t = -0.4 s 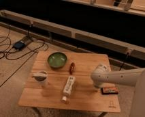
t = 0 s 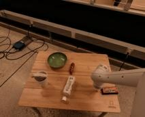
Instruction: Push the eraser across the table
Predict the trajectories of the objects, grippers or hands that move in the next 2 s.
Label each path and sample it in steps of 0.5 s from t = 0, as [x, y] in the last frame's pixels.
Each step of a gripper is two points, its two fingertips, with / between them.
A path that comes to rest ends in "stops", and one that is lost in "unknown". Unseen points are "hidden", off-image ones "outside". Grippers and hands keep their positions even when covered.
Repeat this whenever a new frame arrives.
black eraser with orange label: [110, 91] [113, 92] [118, 104] [111, 108] [106, 112]
robot's right gripper: [97, 90]/[97, 89] [102, 90]/[102, 89] [115, 93]/[116, 92] [120, 94]/[120, 94] [109, 92]/[109, 91]

